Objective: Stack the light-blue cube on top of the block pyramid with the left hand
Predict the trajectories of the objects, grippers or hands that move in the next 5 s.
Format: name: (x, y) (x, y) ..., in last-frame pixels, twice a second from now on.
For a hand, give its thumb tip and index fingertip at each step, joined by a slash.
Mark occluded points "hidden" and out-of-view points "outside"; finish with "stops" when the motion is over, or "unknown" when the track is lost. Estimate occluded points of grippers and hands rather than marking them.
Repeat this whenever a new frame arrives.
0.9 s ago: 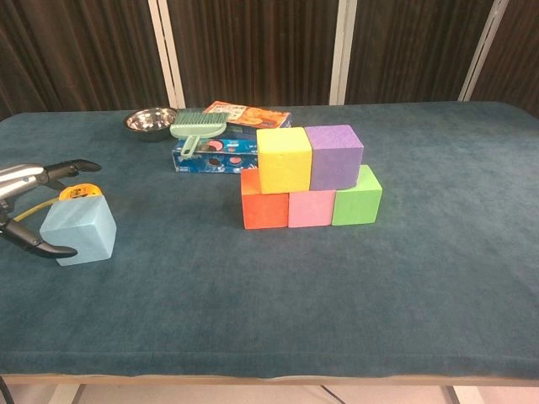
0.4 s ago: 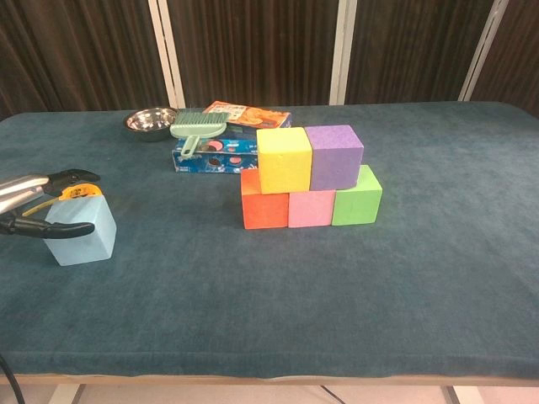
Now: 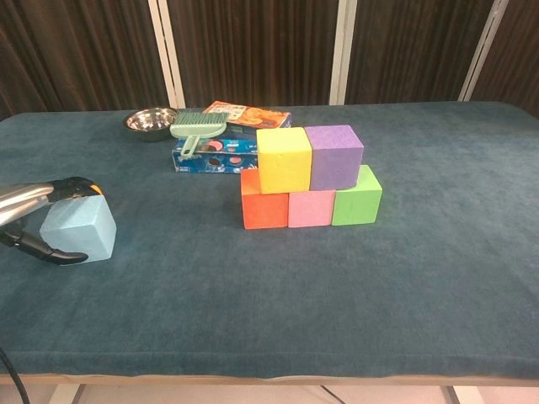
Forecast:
light-blue cube: (79, 230) (75, 230) (79, 191) (113, 132) (208, 77) (276, 75) (292, 82) (299, 96) (315, 102) (313, 104) (312, 107)
left robot hand: (87, 257)/(99, 195) (78, 252)/(89, 197) (83, 214)/(93, 158) (117, 156)/(125, 97) (212, 98)/(217, 41) (279, 94)/(283, 43) (298, 99)/(293, 52) (310, 111)/(299, 67) (322, 120)/(317, 71) (319, 122)/(315, 74) (323, 119)/(310, 76)

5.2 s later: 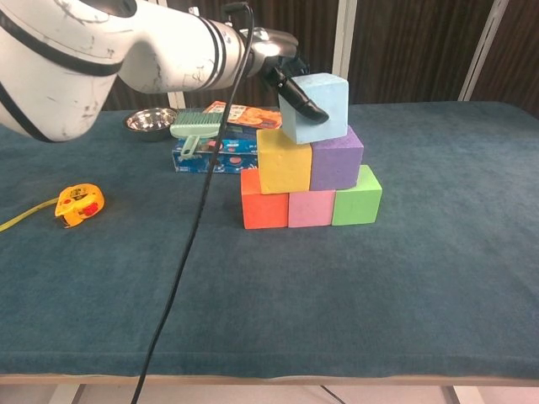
left robot hand: (327, 117)/(309, 77) (324, 125)/(313, 79) (323, 126)/(312, 81) (327, 121)/(311, 80) (324, 123)/(311, 80) (320, 127)/(313, 82) (315, 126)/(313, 81) (315, 126)/(313, 81) (335, 103)/(319, 71) (252, 103)/(259, 42) (120, 120)/(163, 9)

